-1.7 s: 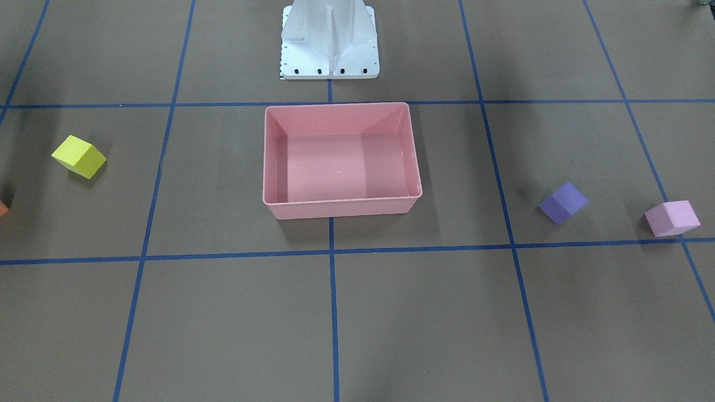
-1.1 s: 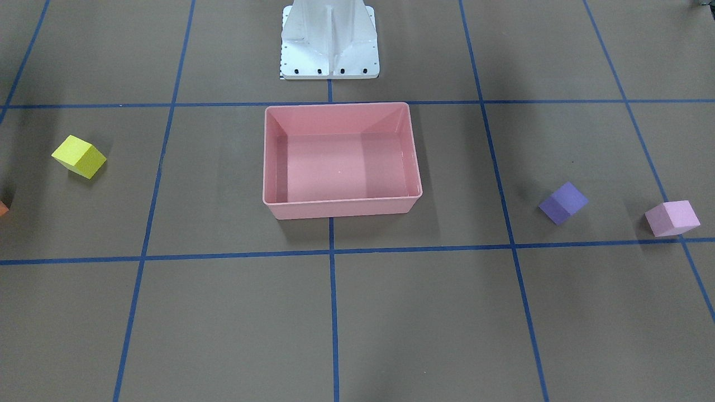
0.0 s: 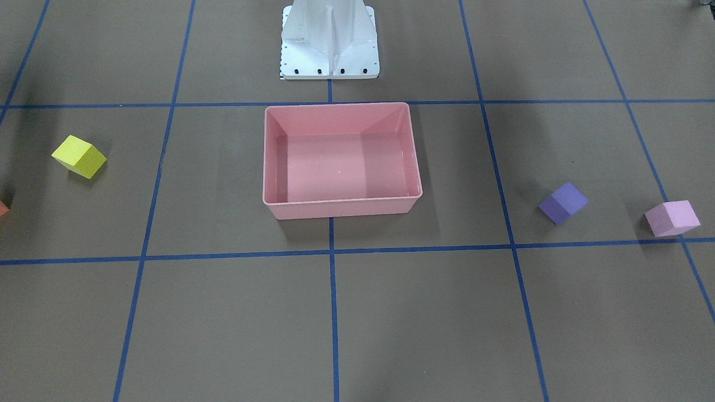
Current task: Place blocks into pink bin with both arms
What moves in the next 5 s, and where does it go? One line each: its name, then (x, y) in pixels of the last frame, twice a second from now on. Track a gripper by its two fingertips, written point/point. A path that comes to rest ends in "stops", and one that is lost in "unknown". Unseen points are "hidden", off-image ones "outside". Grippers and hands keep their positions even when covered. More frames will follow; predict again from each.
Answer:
purple block: (563, 203) (563, 203) (563, 203) (563, 203) (563, 203) (558, 202) (553, 202) (538, 200) (490, 194) (429, 180) (367, 165)
robot's left gripper: outside outside/(710, 153) (649, 196)/(609, 170) (605, 207)/(572, 180) (589, 215)/(558, 188) (583, 217)/(553, 191) (567, 213)/(540, 189) (554, 208)/(535, 191) (513, 206)/(489, 191) (427, 185)/(402, 171) (384, 168)/(350, 152)

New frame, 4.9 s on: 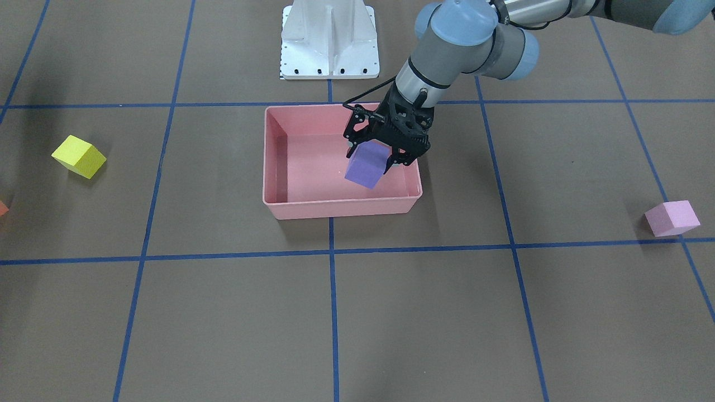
purple block: (368, 164) (362, 173) (356, 182) stops
yellow block: (79, 156) (79, 156) (79, 156) (79, 156) (79, 156) (79, 156) (86, 157) (105, 158) (166, 149) (248, 134) (266, 141)
robot's left gripper: (381, 170)/(352, 156) (443, 164)/(403, 141) (560, 188)/(517, 162) (599, 197)/(555, 169) (600, 197)/(556, 169) (600, 197)/(556, 169) (600, 197)/(556, 169) (620, 203)/(576, 173) (710, 228)/(664, 194) outside/(708, 201) outside
robot's right gripper: outside outside (42, 124)/(3, 153) (68, 134)/(30, 160) (84, 139)/(48, 163) (94, 145)/(60, 169) (95, 154)/(72, 171) (112, 152)/(87, 167) (178, 154)/(151, 164) (268, 135)/(238, 138) (317, 134)/(284, 132)

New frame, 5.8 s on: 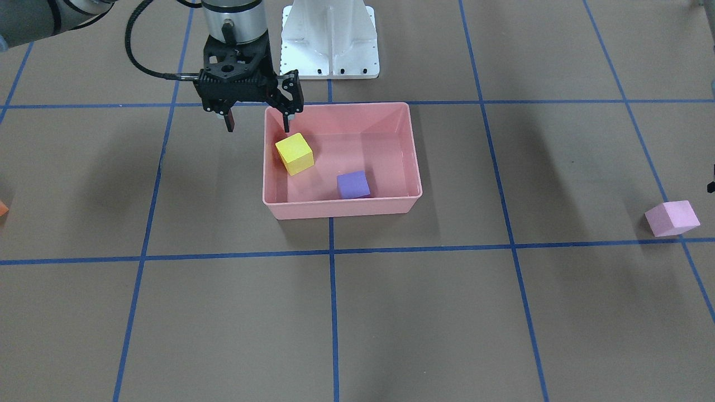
light pink block: (671, 218) (671, 218) (671, 218) (671, 218) (669, 218) (662, 220) (655, 222) (586, 206) (503, 185) (419, 164) (389, 161)
robot's left gripper: outside/(710, 191) outside/(700, 196) (713, 208)/(675, 206) (701, 214)/(663, 212) (690, 219)/(654, 217) (683, 221)/(652, 220) (665, 224)/(639, 221) (621, 214)/(592, 211) (508, 192)/(479, 189) (419, 165)/(390, 163) (401, 130)/(361, 121)
robot's right gripper: (285, 131)/(234, 131) (202, 146)/(142, 153) (118, 153)/(53, 168) (95, 155)/(29, 172) (91, 156)/(26, 172) (90, 156)/(24, 172) (76, 156)/(10, 173) (30, 155)/outside outside outside outside

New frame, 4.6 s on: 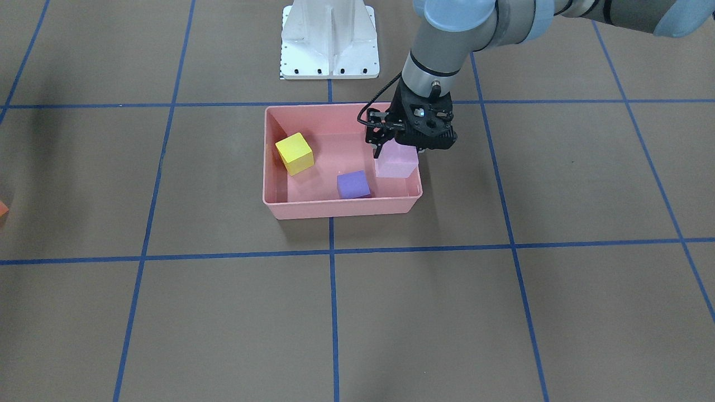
light pink block: (395, 159) (386, 162) (378, 165) stops
orange block: (0, 208) (0, 208) (0, 208) (0, 208) (0, 208) (0, 208) (0, 208) (10, 212) (22, 218) (114, 197) (219, 170)
robot's left gripper: (408, 158)/(378, 154) (402, 123)/(361, 112) (404, 119)/(363, 108) (404, 119)/(363, 108) (404, 119)/(363, 109) (405, 121)/(364, 110) (407, 123)/(365, 112) (421, 127)/(379, 115) (506, 150)/(463, 136) (633, 169)/(584, 151) outside/(673, 162)
robot's right gripper: outside outside outside outside outside outside outside outside (26, 211)/outside (124, 194)/(96, 205) (239, 164)/(209, 170)

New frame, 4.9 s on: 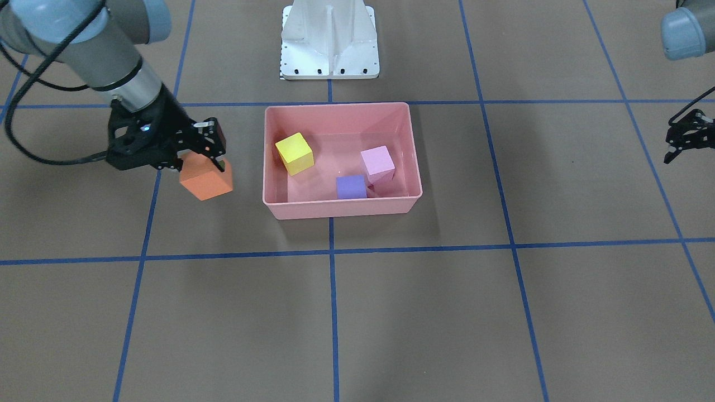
orange block: (206, 175) (293, 137) (312, 140) (322, 150) stops
robot's left gripper: outside/(668, 161) outside/(680, 163) outside/(679, 162) outside/(691, 159) outside outside outside outside outside stops
robot's right gripper: (222, 170)/(193, 177) (311, 136)/(283, 138) (342, 118)/(304, 119) (324, 130)/(277, 132) (205, 168)/(147, 178) (25, 203)/outside outside outside outside outside outside

